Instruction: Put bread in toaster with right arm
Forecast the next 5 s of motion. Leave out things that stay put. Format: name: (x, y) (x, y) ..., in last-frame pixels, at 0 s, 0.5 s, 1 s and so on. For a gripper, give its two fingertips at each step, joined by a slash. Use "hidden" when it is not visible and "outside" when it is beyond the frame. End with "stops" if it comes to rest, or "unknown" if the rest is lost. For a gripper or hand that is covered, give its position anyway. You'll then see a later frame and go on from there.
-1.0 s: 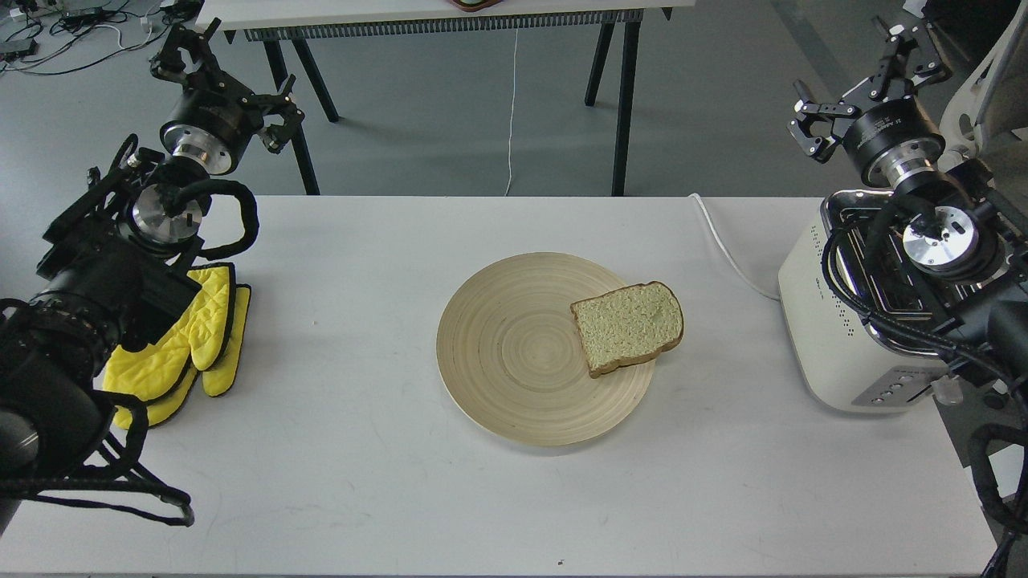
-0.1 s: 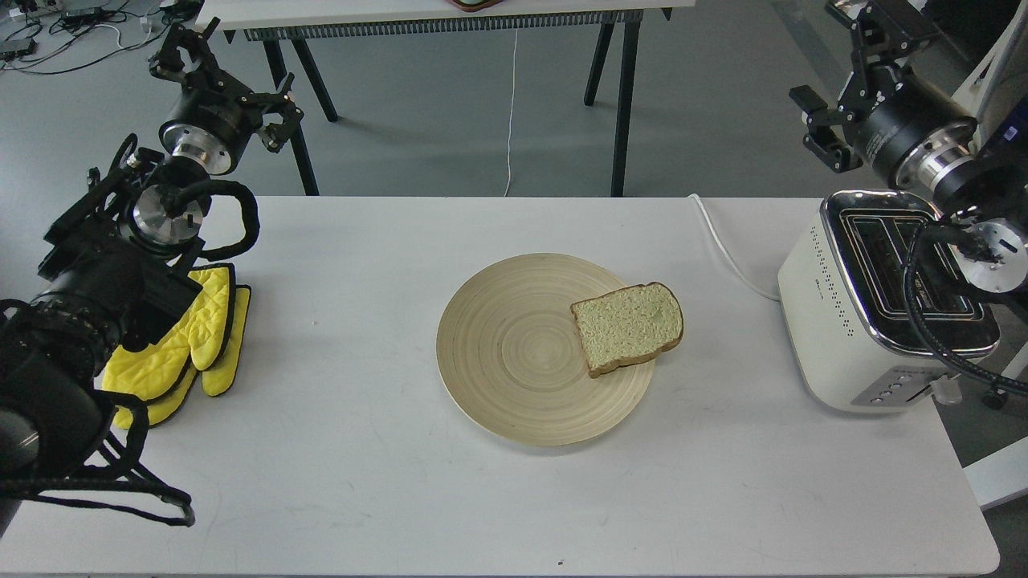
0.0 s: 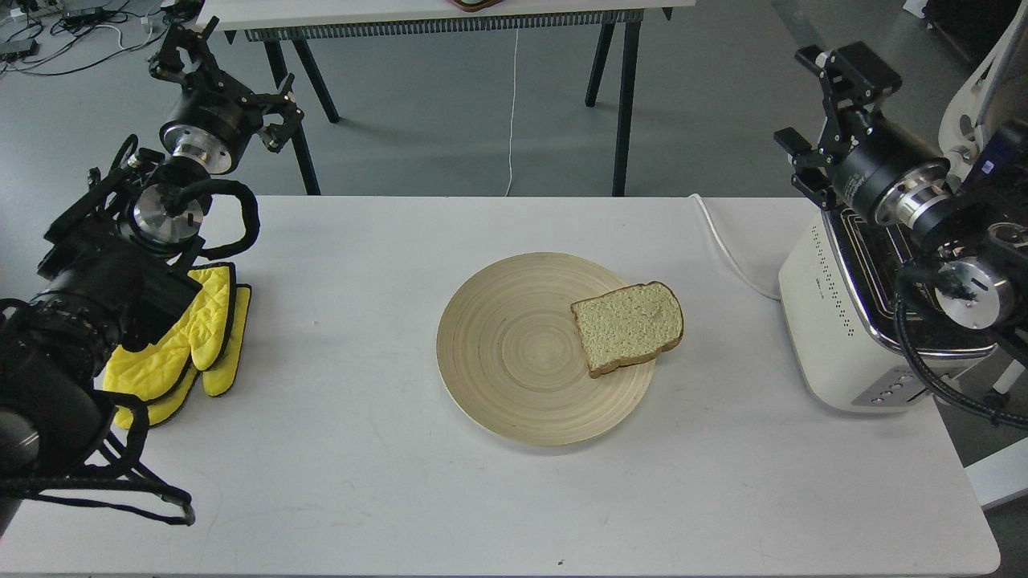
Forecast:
slice of bread: (628, 328) (628, 328) (628, 328) (624, 328) (619, 324) (670, 279) (815, 194) (873, 214) (933, 231) (922, 244) (888, 263)
robot's right gripper: (795, 80)/(779, 148) (695, 234)/(709, 277) (674, 291)/(688, 321) (663, 299)/(675, 320) (661, 317)/(662, 319) (700, 253)/(700, 254) (899, 155)/(899, 155) (983, 191)/(983, 191) (1000, 202)/(1001, 202) (1008, 204)/(1009, 205) (901, 226)/(955, 248)

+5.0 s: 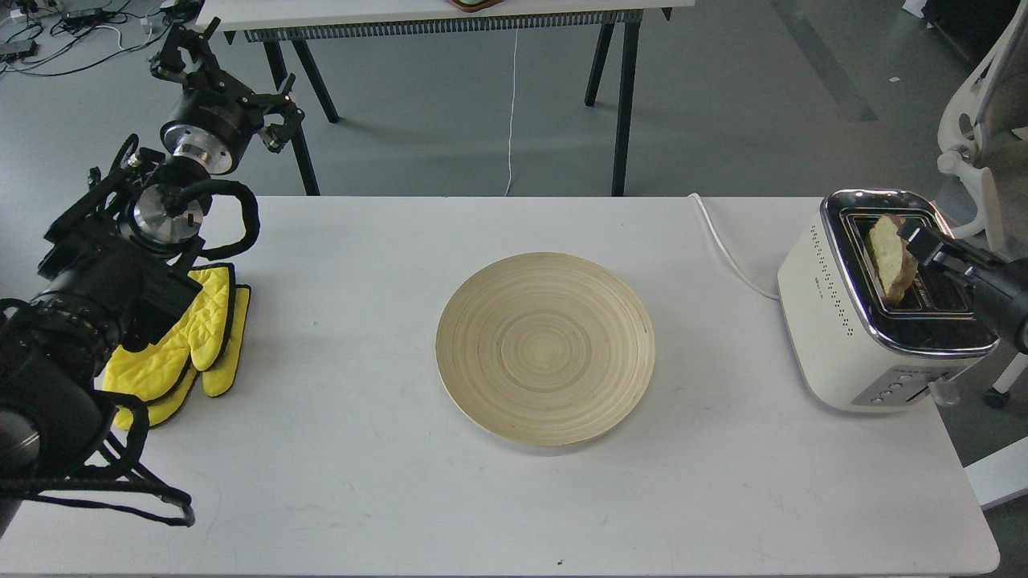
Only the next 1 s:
robot's right gripper: (901, 226)/(955, 248) (943, 59)/(947, 123) (954, 12)/(886, 85)

